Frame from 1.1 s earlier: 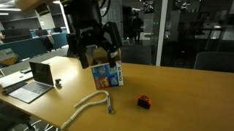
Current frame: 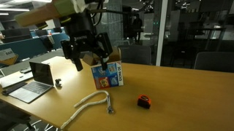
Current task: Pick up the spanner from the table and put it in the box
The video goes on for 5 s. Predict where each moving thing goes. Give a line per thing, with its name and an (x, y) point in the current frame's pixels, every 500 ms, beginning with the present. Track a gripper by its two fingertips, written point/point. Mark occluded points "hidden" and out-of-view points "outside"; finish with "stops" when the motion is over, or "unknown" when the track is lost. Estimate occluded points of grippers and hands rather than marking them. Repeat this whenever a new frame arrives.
silver spanner: (109, 105) (109, 105) (109, 105) (109, 105) (109, 105) (109, 105) (109, 105) (109, 105) (109, 105) (108, 103) (109, 84)
gripper: (106, 69)/(82, 70) (93, 70)/(74, 72) (92, 89)/(76, 93) (98, 110)/(82, 116) (112, 107)/(99, 113) (112, 102)/(100, 107) (112, 104)/(100, 110) (111, 106)/(103, 110) (110, 107)/(105, 109) (109, 108)/(104, 110) (114, 93)/(108, 95)

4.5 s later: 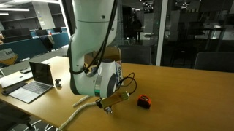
silver spanner: (108, 103) (109, 82) (106, 59) (96, 36) (96, 47) (95, 58) hidden hidden hidden hidden hidden
gripper: (109, 107)/(104, 109) (114, 91)/(109, 93) (109, 58)/(104, 60) (99, 38)/(95, 40) (93, 48)/(89, 50) (95, 48)/(91, 49) (98, 47)/(90, 49) (108, 43)/(96, 46) (114, 41)/(99, 45) (109, 71)/(91, 71) (96, 87)/(78, 76)

